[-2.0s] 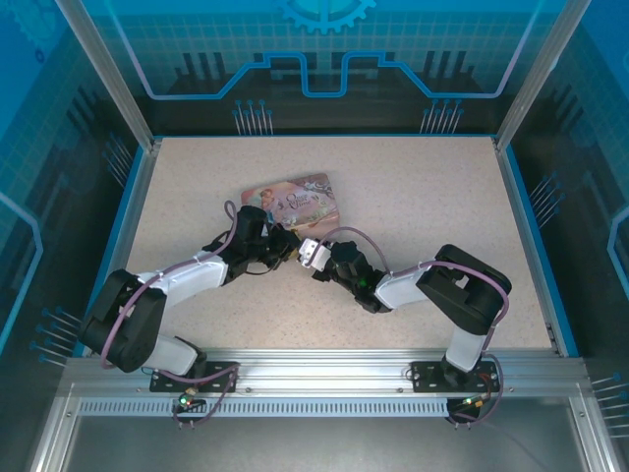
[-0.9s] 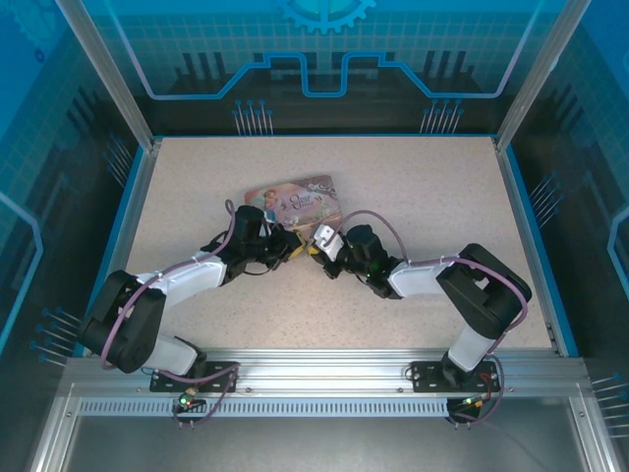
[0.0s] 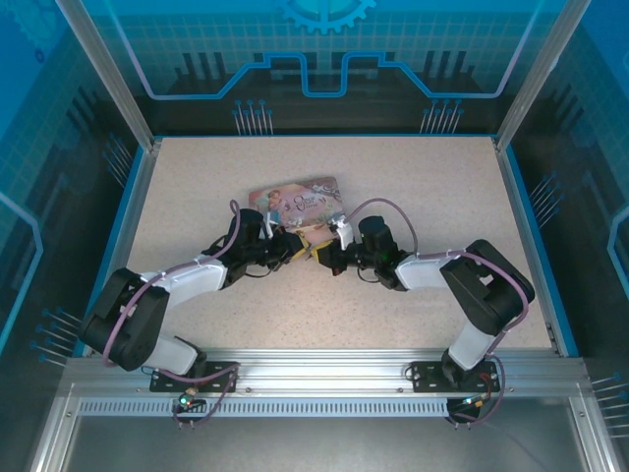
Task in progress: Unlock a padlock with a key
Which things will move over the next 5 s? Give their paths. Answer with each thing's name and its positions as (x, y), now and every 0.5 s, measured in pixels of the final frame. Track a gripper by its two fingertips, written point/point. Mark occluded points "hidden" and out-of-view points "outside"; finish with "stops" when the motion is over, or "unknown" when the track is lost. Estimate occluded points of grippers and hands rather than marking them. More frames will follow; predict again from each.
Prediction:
robot's left gripper: (303, 243)/(304, 242) (304, 242)/(305, 242) (304, 239)/(305, 239) (305, 240)/(305, 239) (305, 241)/(306, 241) (302, 246)/(303, 246) (302, 246)/(303, 245) (296, 250)/(305, 242) (266, 251)/(280, 241) (233, 234)/(249, 217) (243, 230)/(258, 213)
robot's right gripper: (313, 249)/(313, 249) (313, 249)/(314, 249) (314, 246)/(314, 246) (314, 247)/(314, 247) (314, 249)/(317, 249) (320, 250)/(328, 247) (324, 253)/(334, 249) (326, 253)/(337, 249) (320, 259)/(332, 253) (303, 255)/(315, 248) (302, 254)/(311, 249)

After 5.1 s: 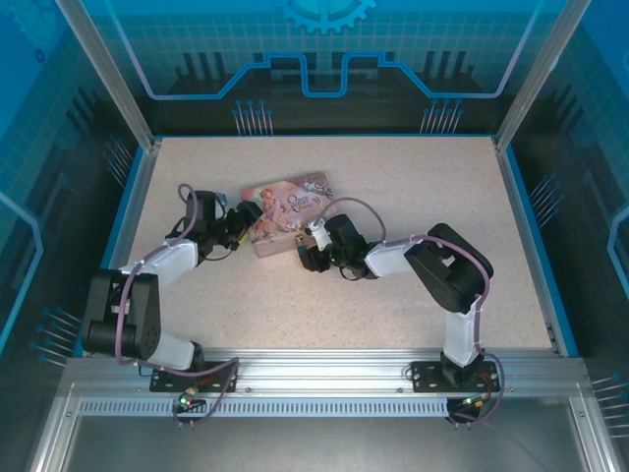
pink illustrated tin box: (290, 211) (294, 210) (303, 206) (307, 207) stops
small blue padlock: (302, 249) (307, 245) hidden hidden (330, 237) (330, 237) (329, 236) stops
robot's left gripper: (245, 228)/(259, 211) (252, 230)/(267, 214) (269, 242)/(286, 228) (261, 241)/(281, 226) (263, 203)/(287, 194) (270, 203)/(293, 195) (287, 205)/(307, 198) (291, 207)/(311, 200) stops
robot's right gripper: (301, 254)/(309, 249) (308, 249)/(309, 248) (332, 239)/(333, 239) (330, 251)/(344, 245) (343, 266)/(359, 258) (337, 246)/(345, 243) (330, 243)/(335, 242) (331, 242)/(331, 242) (329, 241)/(333, 240) (328, 238)/(330, 237) (330, 235)/(330, 235)

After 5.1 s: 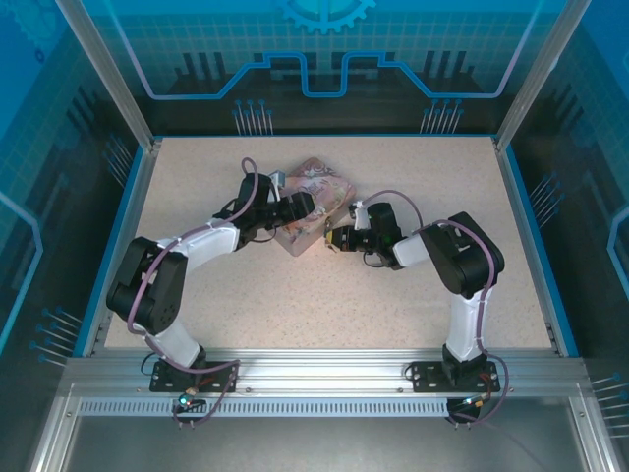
small blue padlock: (328, 231) (330, 223) (332, 215) (335, 210) (334, 208) (334, 202) (336, 197) (347, 185) (361, 199) (355, 265) (357, 284)
small metal keys: (332, 246) (330, 238) (330, 231) (334, 228) (336, 227) (337, 219) (337, 211) (344, 196) (360, 210) (353, 279) (355, 296)
robot's left gripper: (292, 208)/(311, 202) (296, 209)/(315, 202) (299, 210)/(318, 203) (303, 210)/(322, 204) (305, 211)/(324, 204) (307, 211)/(326, 205) (309, 211)/(327, 206) (308, 212)/(326, 206) (290, 217)/(314, 211) (241, 210)/(267, 200) (232, 222)/(259, 211)
robot's right gripper: (330, 233)/(330, 234) (332, 224)/(332, 224) (334, 217)/(334, 217) (338, 213)/(339, 213) (339, 211)/(340, 211) (341, 206)/(341, 206) (339, 200)/(339, 200) (350, 174)/(350, 174) (367, 203)/(367, 203) (356, 277)/(356, 277) (363, 285)/(374, 287)

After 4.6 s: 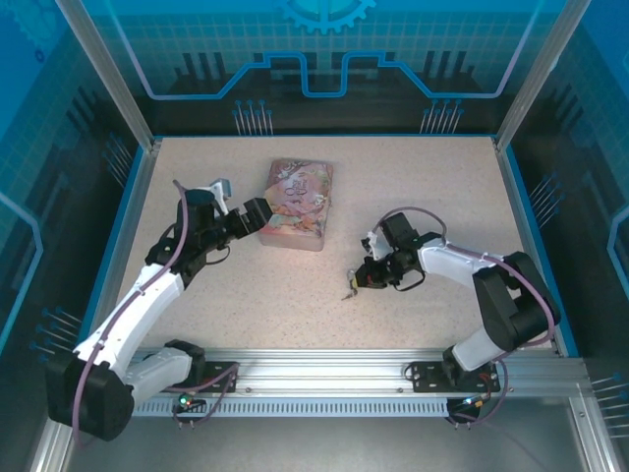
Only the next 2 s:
robot's left gripper: (238, 216)/(265, 205) (229, 223)/(257, 211) (182, 227)/(217, 214) (187, 239)/(223, 234) (204, 224)/(237, 225)
robot's right gripper: (356, 283)/(356, 283) (369, 276)/(382, 278) (419, 226)/(454, 232) (420, 225)/(452, 228) (408, 221)/(440, 219)

